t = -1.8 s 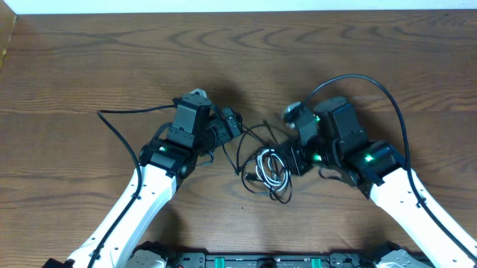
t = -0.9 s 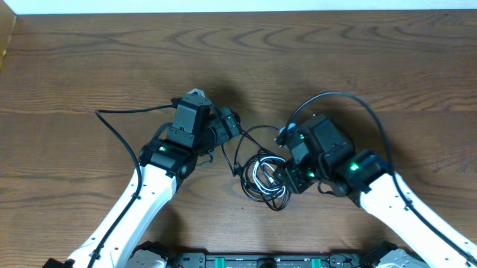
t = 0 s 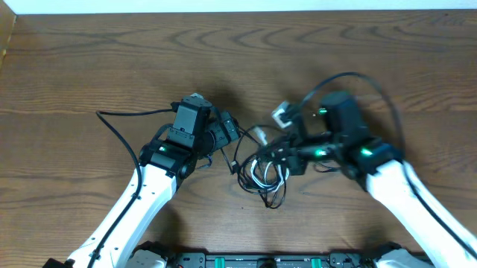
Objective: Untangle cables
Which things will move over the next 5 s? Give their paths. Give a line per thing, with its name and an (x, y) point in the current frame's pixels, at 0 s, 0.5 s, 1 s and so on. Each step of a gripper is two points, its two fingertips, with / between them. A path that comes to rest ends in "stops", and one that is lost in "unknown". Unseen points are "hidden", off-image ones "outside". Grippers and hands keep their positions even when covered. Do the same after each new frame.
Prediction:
white cable: (268, 169) (282, 174) (282, 168) (282, 171) (282, 173) (282, 175) (283, 176) (301, 121) (265, 165) (281, 130) (287, 135)
long black cable: (274, 159) (276, 162) (276, 162) (276, 162) (276, 162) (276, 162) (277, 162) (292, 134) (271, 147) (279, 136) (279, 140)
short black cable: (254, 166) (259, 169) (259, 169) (259, 169) (259, 169) (259, 169) (260, 169) (274, 130) (252, 147) (260, 136) (264, 140)
robot's right gripper: (259, 153)/(259, 153) (318, 147)/(318, 147) (334, 157)/(349, 161) (280, 155)/(293, 152) (290, 167)/(300, 167) (294, 174)/(303, 175) (300, 178)/(300, 178) (306, 116)/(306, 116) (272, 133)/(272, 133) (255, 97)/(255, 97) (284, 104)/(284, 104)

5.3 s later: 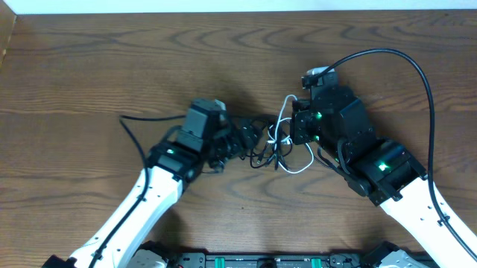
white cable: (291, 138) (296, 129) (299, 123) (298, 127) (274, 127) (265, 138) (256, 150) (249, 158) (246, 155) (244, 153) (241, 151)
long black cable: (279, 143) (279, 143) (275, 141) (273, 138) (268, 134) (265, 138) (261, 142) (257, 145) (255, 147) (253, 148) (251, 149)
short black cable: (267, 143) (265, 143) (256, 140) (249, 134) (238, 126) (234, 132) (230, 138) (226, 144) (222, 147) (217, 151) (213, 154)
robot's left gripper: (235, 148)/(261, 132) (267, 172)/(294, 158) (274, 176)/(276, 175) (250, 168)/(251, 167) (237, 155)/(238, 155) (234, 138)/(236, 138) (235, 135)/(236, 136) (209, 122)/(210, 122) (173, 127)/(190, 115) (161, 166)/(173, 141) (161, 167)/(172, 141)
robot's right gripper: (295, 104)/(295, 104) (305, 106)/(305, 106) (367, 89)/(367, 89) (412, 112)/(413, 112) (335, 116)/(345, 119) (284, 133)/(300, 137) (233, 152)/(258, 166) (231, 176)/(255, 187) (267, 160)/(293, 165) (226, 184)/(244, 170) (233, 198)/(246, 180)

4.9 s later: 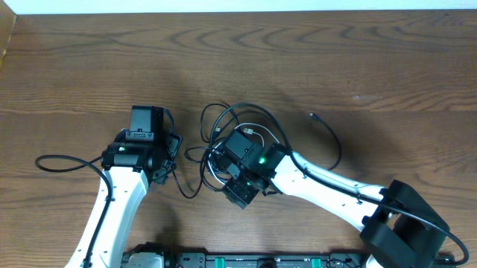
white cable: (241, 150) (241, 151) (241, 151) (242, 156) (247, 156) (259, 151) (223, 142) (234, 149) (244, 152) (249, 140) (255, 129)
long black cable: (251, 149) (251, 149) (251, 149) (251, 149) (248, 150) (241, 151) (218, 150) (224, 153) (230, 155) (237, 151) (243, 146)
short black cable: (213, 154) (213, 154) (213, 154) (217, 154) (217, 153) (211, 153) (186, 157) (196, 160) (205, 161) (212, 155) (218, 149)
robot's left gripper: (161, 167)/(172, 141) (162, 167)/(173, 141) (162, 171)/(176, 137) (174, 171)/(189, 138) (207, 155)/(214, 145) (179, 146)/(179, 145) (164, 150)/(165, 149) (190, 150)/(191, 149) (194, 151)/(195, 150) (185, 162)/(204, 139) (205, 144)/(222, 126)
robot's right gripper: (231, 198)/(245, 180) (244, 198)/(253, 182) (247, 203)/(254, 189) (250, 197)/(250, 197) (279, 190)/(279, 190) (322, 175)/(322, 175) (321, 151)/(332, 152) (257, 131)/(277, 123) (262, 129)/(278, 122) (274, 120)/(274, 120) (284, 86)/(284, 86)

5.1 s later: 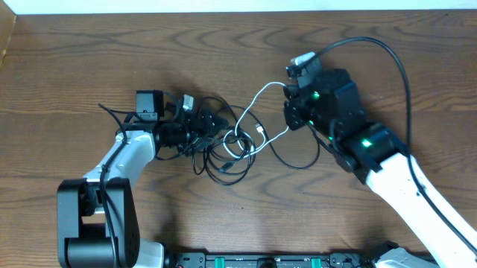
white cable: (256, 127) (257, 130) (258, 134) (255, 135) (253, 135) (254, 134) (255, 113) (268, 113) (274, 123) (282, 154) (290, 189)
long black cable: (244, 145) (249, 144) (253, 144) (253, 144) (253, 144) (253, 144) (256, 136) (273, 139) (275, 137) (277, 148) (280, 162)
short black cable: (219, 147) (225, 147) (230, 146) (229, 146) (228, 146) (228, 146) (229, 136) (243, 140) (247, 139) (251, 151) (257, 166)
robot's left gripper: (209, 140)/(225, 124) (211, 113)/(242, 113) (214, 123)/(248, 119) (183, 149)/(214, 131) (179, 148)/(208, 127) stops
robot's right gripper: (287, 89)/(287, 89) (286, 102)/(286, 102) (314, 98)/(314, 98) (301, 130)/(316, 128) (258, 125)/(286, 145) (254, 106)/(263, 131) (260, 93)/(260, 93) (283, 89)/(283, 89) (286, 127)/(286, 127) (322, 76)/(322, 76) (298, 118)/(309, 115)

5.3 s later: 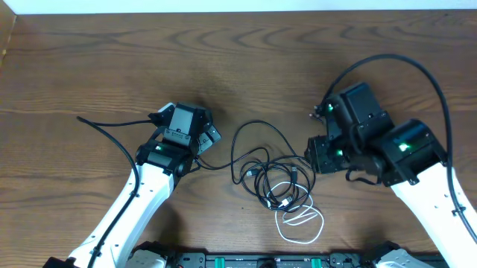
white cable: (295, 211) (295, 211) (292, 211) (282, 183) (271, 155) (266, 144) (266, 144) (265, 144) (268, 141) (277, 124) (297, 165)
long black cable: (282, 170) (282, 170) (277, 165) (276, 145) (275, 125) (274, 117) (274, 117) (274, 117) (274, 117) (271, 119) (281, 141)
short black cable: (261, 176) (261, 176) (255, 170) (249, 144) (242, 117) (240, 106) (240, 106) (240, 106) (240, 106) (236, 108) (252, 137)
robot's right gripper: (307, 155)/(326, 152) (288, 178)/(310, 178) (279, 161)/(279, 161) (268, 80)/(269, 80) (268, 127)/(302, 123) (269, 135)/(296, 160) (264, 128)/(276, 162) (262, 136)/(267, 154) (267, 142)/(267, 142) (276, 112)/(276, 112) (293, 161)/(293, 161)

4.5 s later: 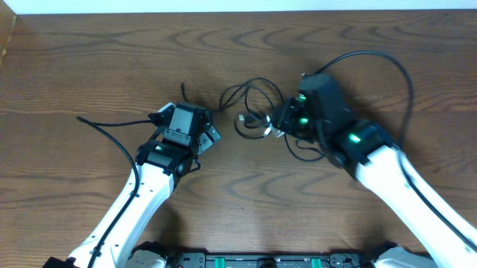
white cable: (277, 124) (297, 165) (289, 106) (303, 156) (289, 132) (275, 107) (275, 100) (278, 102) (296, 103) (324, 104) (352, 104)
long black cable: (271, 119) (281, 141) (279, 125) (277, 141) (277, 136) (276, 131) (278, 130) (279, 131) (277, 133) (272, 134) (267, 136)
short black cable: (236, 108) (252, 137) (245, 118) (253, 140) (249, 132) (244, 124) (246, 122) (246, 125) (246, 127) (245, 129) (244, 132)
robot's left gripper: (178, 149)/(208, 127) (178, 149)/(208, 127) (178, 149)/(208, 127) (178, 149)/(208, 127) (178, 149)/(208, 127) (178, 149)/(208, 127) (194, 140)/(219, 117) (251, 144)/(277, 130) (254, 141)/(277, 123) (234, 155)/(254, 136) (222, 158)/(245, 135)
robot's right gripper: (276, 112)/(276, 112) (293, 161)/(293, 161) (288, 106)/(288, 106) (292, 143)/(292, 143) (261, 84)/(261, 84) (269, 85)/(269, 85) (273, 85)/(273, 85) (274, 88)/(274, 88) (276, 92)/(276, 92) (280, 91)/(280, 91) (363, 78)/(363, 78)

